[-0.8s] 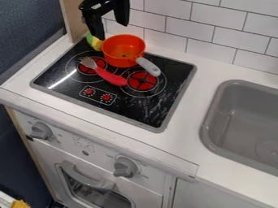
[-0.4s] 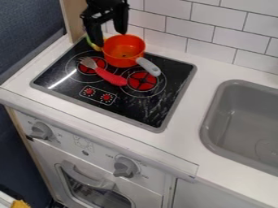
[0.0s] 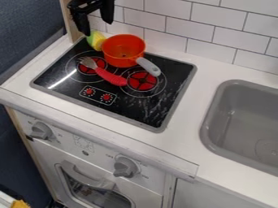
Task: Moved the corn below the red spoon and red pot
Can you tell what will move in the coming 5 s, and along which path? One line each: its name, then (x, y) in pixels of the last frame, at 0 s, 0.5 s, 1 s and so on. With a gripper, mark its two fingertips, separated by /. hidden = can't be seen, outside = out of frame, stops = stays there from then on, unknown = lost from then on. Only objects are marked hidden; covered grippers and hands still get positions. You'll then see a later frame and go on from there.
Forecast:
yellow and green toy corn: (96, 41) (96, 42) (95, 43) (95, 41) (91, 36) (90, 14) (109, 30) (136, 69) (146, 97) (150, 111) (151, 112)
black robot gripper: (87, 35)/(109, 23) (86, 42)/(106, 31) (84, 48)/(102, 38) (83, 48)/(100, 38) (79, 43)/(95, 33) (78, 23)/(96, 12) (95, 39)/(116, 26) (120, 77)/(143, 64) (130, 105)/(154, 92) (134, 117)/(159, 105) (135, 119)/(159, 106)

